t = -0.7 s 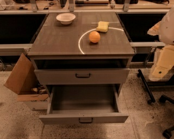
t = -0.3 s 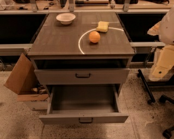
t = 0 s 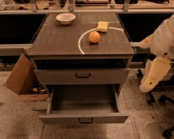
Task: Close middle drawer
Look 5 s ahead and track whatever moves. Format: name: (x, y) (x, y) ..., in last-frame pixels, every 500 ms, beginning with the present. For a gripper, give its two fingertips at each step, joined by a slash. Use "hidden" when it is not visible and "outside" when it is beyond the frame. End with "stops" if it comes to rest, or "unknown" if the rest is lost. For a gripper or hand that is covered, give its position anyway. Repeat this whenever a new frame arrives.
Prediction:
robot gripper: (140, 45)/(143, 89) (121, 72)/(120, 114) (112, 86)/(108, 128) (108, 95)/(102, 135) (105, 108)/(96, 138) (104, 112)/(96, 138) (103, 117)/(96, 138) (105, 119)/(99, 135) (107, 121)/(103, 131) (109, 120)/(106, 126) (111, 117)/(108, 123)

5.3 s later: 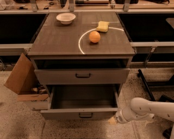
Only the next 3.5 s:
gray drawer with black handle: (84, 102) (84, 99) (84, 96) (84, 94) (84, 93) (84, 90) (84, 89) (84, 89)
robot gripper: (112, 116)/(109, 121) (112, 111)/(109, 115) (112, 106)/(109, 110) (112, 102)/(109, 105) (112, 99)/(109, 102) (111, 96)/(108, 98) (111, 94)/(108, 96) (111, 94)/(108, 95)

